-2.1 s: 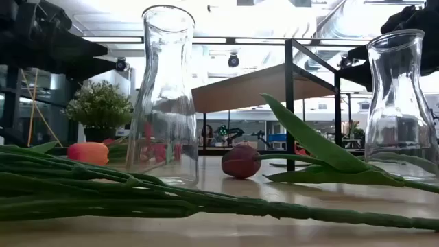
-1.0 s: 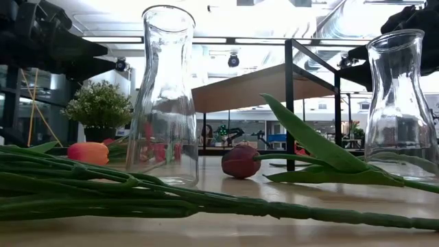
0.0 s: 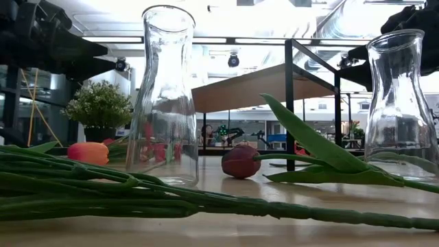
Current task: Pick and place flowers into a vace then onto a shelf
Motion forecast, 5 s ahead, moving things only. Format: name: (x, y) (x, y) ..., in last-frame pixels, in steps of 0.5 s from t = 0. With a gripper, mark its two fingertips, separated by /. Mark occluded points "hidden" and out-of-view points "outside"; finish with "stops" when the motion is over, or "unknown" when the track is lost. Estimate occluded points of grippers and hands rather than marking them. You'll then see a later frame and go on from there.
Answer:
left gripper: (108, 51)/(116, 65) (108, 47)/(117, 67) (104, 4)/(113, 36) (96, 0)/(111, 12) (94, 0)/(109, 7) (91, 0)/(106, 1) outside outside outside outside outside
right gripper: (348, 54)/(337, 73) (348, 54)/(337, 73) (348, 54)/(337, 73) (344, 58)/(335, 71) (348, 22)/(336, 50) (366, 3)/(352, 9) outside outside outside outside outside

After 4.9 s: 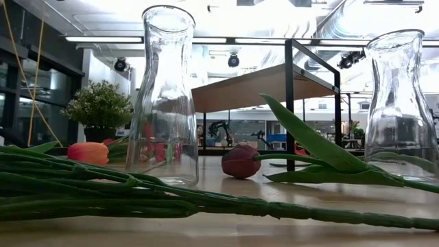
left gripper: outside outside outside outside outside outside outside outside (59, 77)/(80, 82) (56, 94)/(80, 95) (53, 111)/(80, 109)

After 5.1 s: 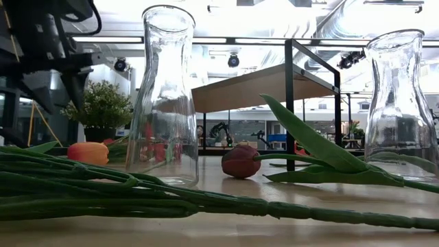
yellow flower with green stem: hidden hidden hidden hidden hidden hidden hidden hidden (70, 136) (83, 110) (106, 49)
left gripper: (52, 114)/(80, 112) (61, 127)/(89, 126) (62, 141)/(92, 139) (61, 155)/(94, 152) (63, 160)/(92, 157) (66, 159)/(82, 157) (68, 157)/(74, 156) (63, 149)/(68, 147) (58, 140)/(63, 139) (72, 111)/(76, 109) (104, 51)/(108, 49)

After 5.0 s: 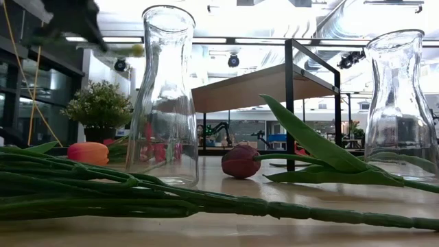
yellow flower with green stem: (106, 49) (136, 1) hidden hidden hidden hidden hidden hidden (161, 2) (165, 3) (174, 13)

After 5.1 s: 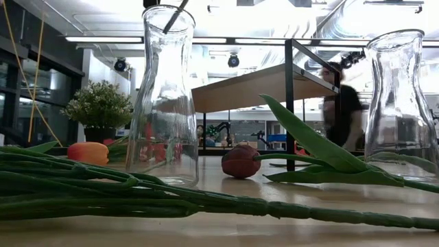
yellow flower with green stem: (176, 15) (177, 29) (175, 44) (172, 53) (169, 63) (168, 72) (165, 78) (159, 83) stops
left gripper: outside outside outside outside outside (195, 0)/(201, 1) (192, 3)/(200, 7) (184, 3)/(198, 13) outside outside outside

